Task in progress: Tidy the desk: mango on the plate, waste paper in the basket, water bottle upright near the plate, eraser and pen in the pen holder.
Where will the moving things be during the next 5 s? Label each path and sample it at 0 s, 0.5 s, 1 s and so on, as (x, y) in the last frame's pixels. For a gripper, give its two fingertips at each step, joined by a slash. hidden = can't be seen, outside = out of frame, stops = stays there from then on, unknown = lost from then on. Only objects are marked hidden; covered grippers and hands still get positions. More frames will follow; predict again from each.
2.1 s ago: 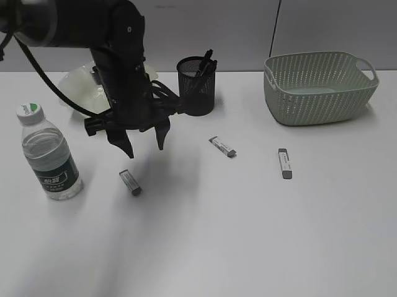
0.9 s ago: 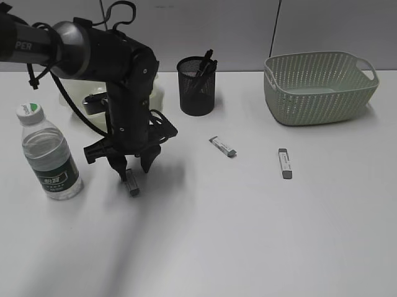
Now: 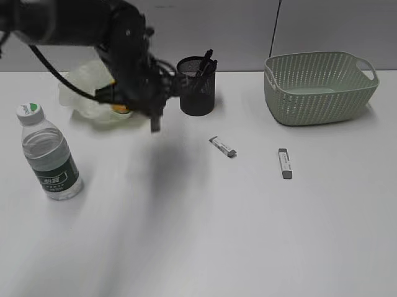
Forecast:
grey and white eraser: (155, 119) (198, 33) hidden hidden hidden hidden hidden hidden hidden hidden hidden
robot's left gripper: (147, 123)/(155, 121) (201, 9)/(208, 10) (189, 34)/(196, 35) (177, 29)/(196, 31) (49, 12)/(72, 18) outside stops
robot's right gripper: outside outside outside outside outside outside outside (255, 53)/outside (292, 150)/(319, 144) (266, 153)/(289, 152) (281, 160)/(294, 160)

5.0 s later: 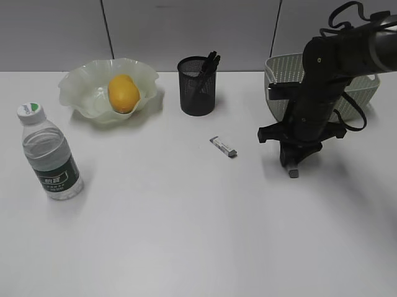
grey and white eraser: (292, 164) (263, 55) hidden hidden hidden hidden hidden hidden hidden hidden hidden
robot's left gripper: outside outside outside outside outside outside outside outside (7, 109)/(35, 104) (151, 107)/(175, 105) (202, 92)/(223, 100)
robot's right gripper: (282, 160)/(293, 160) (261, 54)/(269, 53) (206, 4)/(214, 2) (196, 26)/(204, 25) (193, 42)/(217, 38) (284, 107)/(313, 97) outside outside stops

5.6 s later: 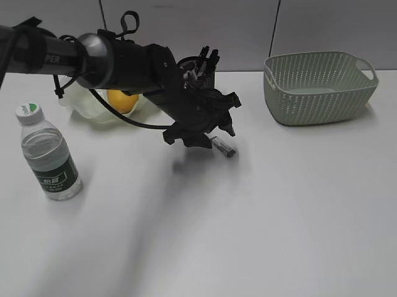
robot's left gripper: (211, 143)/(231, 133) (231, 122)/(248, 109) (243, 153)/(261, 141) (219, 135)/(240, 129) (203, 133)/(225, 133) (207, 143)/(224, 145) (205, 118)/(211, 120) (182, 24)/(189, 25) (190, 39)/(197, 39) (186, 46)/(201, 47) outside

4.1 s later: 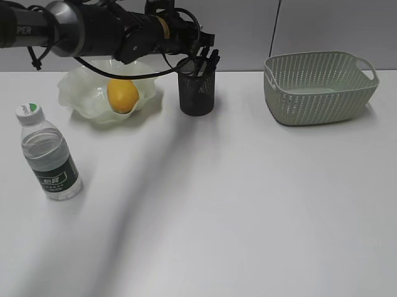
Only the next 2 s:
robot's left gripper: (190, 39)/(197, 39) (184, 45)/(202, 46) outside outside outside

